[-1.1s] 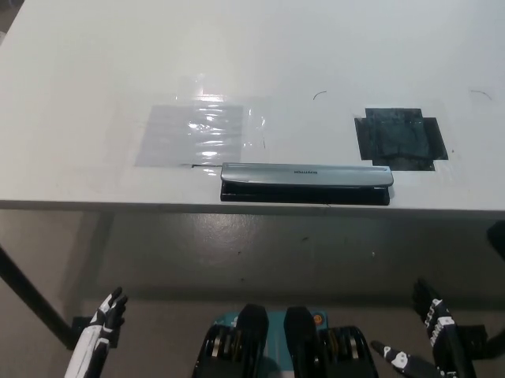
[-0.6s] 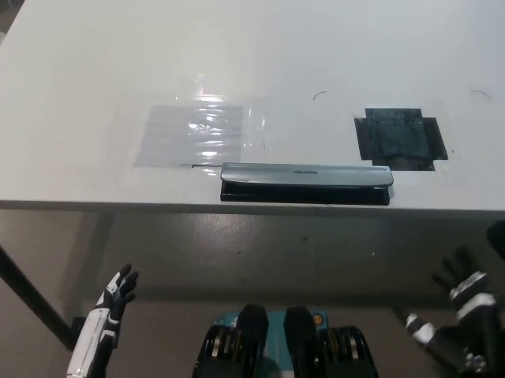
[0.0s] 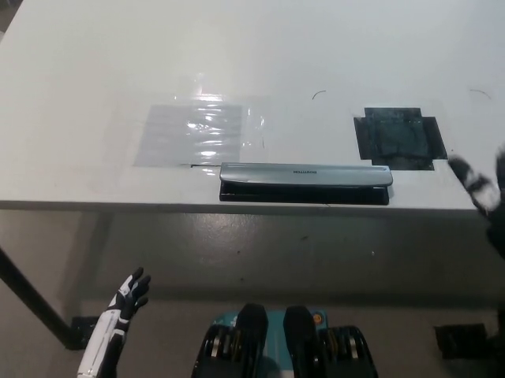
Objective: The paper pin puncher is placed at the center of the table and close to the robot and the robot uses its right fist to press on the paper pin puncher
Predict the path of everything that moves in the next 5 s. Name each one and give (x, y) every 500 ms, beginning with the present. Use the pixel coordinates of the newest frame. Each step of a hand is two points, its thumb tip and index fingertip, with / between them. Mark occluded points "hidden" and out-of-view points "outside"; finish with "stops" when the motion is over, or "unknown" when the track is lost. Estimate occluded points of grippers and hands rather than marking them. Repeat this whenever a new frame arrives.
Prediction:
left robot hand: (144, 286)/(142, 269) (148, 298)/(146, 280) (151, 293)/(148, 276) (150, 293)/(147, 276) (149, 292)/(146, 275) (149, 293)/(146, 275) (148, 303)/(145, 285) (148, 314)/(146, 297) (150, 304)/(147, 287) (151, 299)/(149, 281) (151, 293)/(149, 275)
right robot hand: (451, 159)/(502, 152) (298, 66)/(345, 67) (237, 82)/(273, 83) (240, 110)/(266, 107) (240, 133)/(260, 126) (241, 137)/(262, 133) (235, 152)/(257, 147) (234, 160)/(260, 159) (280, 103)/(321, 105) (369, 105)/(417, 102) (448, 276)/(487, 259)

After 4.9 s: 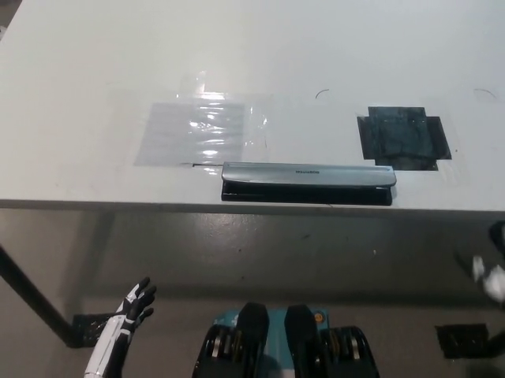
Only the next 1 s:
left robot hand: (151, 296)/(148, 278) (152, 280)/(150, 261) (154, 283)/(151, 265)
right robot hand: (457, 254)/(501, 240) (411, 364)/(432, 334) (380, 374)/(426, 306)

